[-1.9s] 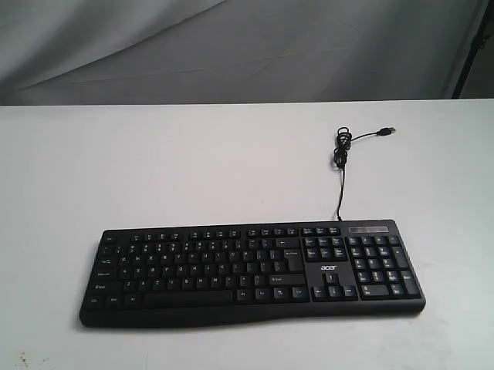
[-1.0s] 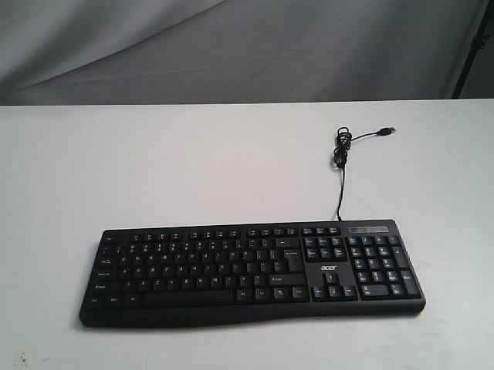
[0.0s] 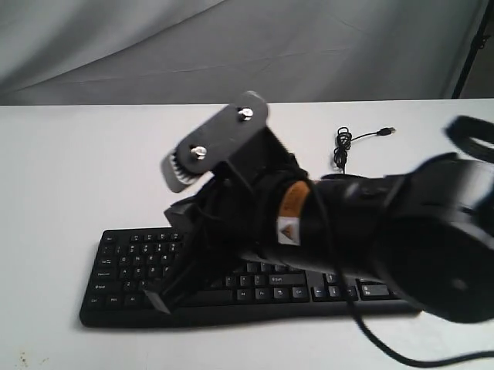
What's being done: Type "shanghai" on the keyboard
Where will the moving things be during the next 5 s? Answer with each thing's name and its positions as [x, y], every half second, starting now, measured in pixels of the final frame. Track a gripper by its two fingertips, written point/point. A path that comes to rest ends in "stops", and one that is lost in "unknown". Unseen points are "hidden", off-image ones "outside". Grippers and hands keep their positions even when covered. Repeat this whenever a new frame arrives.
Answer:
robot's right gripper: [175, 213]/[175, 213] [128, 231]/[128, 231] [129, 251]/[129, 251] [127, 258]/[127, 258] [130, 265]/[130, 265] [131, 264]/[131, 264] [180, 249]/[180, 249] [184, 251]/[184, 251] [190, 256]/[190, 256] [192, 263]/[192, 263] [189, 263]/[189, 263]

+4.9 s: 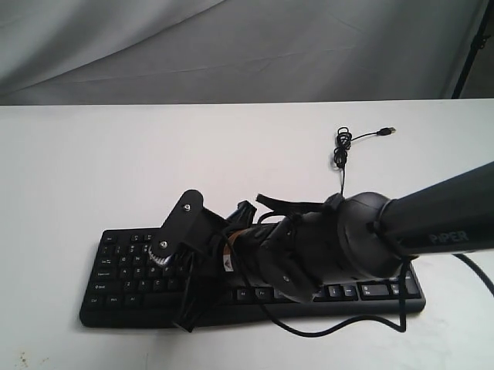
robot's right gripper: [189, 263]/[189, 263] [151, 242]/[151, 242] [111, 262]/[111, 262] [115, 269]/[115, 269] [114, 268]/[114, 268] [116, 273]/[116, 273] [117, 273]/[117, 273] [106, 249]/[106, 249] [200, 259]/[200, 259] [197, 272]/[197, 272] [197, 272]/[197, 272]

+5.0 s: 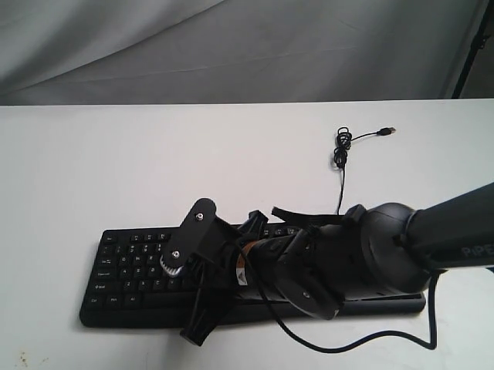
robot's right gripper: [197, 272]/[197, 272] [198, 274]/[198, 274] [199, 274]/[199, 274] [176, 253]/[176, 253] [170, 261]/[170, 261] [171, 259]/[171, 259] [175, 267]/[175, 267] [171, 260]/[171, 260] [182, 248]/[182, 248] [187, 255]/[187, 255] [189, 263]/[189, 263]

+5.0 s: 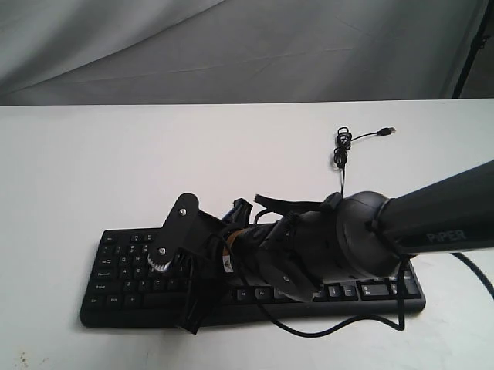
robot's right gripper: [189, 263]/[189, 263] [185, 255]/[185, 255] [115, 257]/[115, 257] [114, 270]/[114, 270] [112, 268]/[112, 268] [116, 273]/[116, 273] [112, 264]/[112, 264] [187, 239]/[187, 239] [211, 242]/[211, 242] [214, 244]/[214, 244] [216, 250]/[216, 250]

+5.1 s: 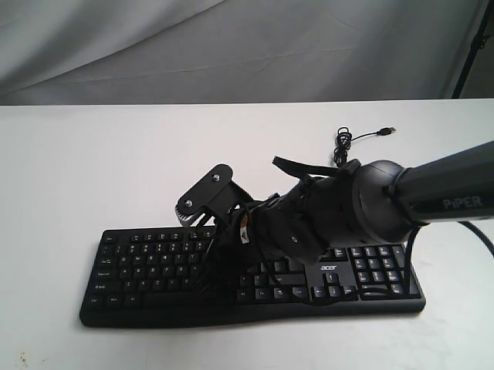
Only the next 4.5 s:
robot's right gripper: [216, 250]/[216, 250] [215, 246]/[215, 246] [223, 244]/[223, 244] [291, 287]/[291, 287] [324, 276]/[324, 276] [470, 233]/[470, 233] outside outside stops

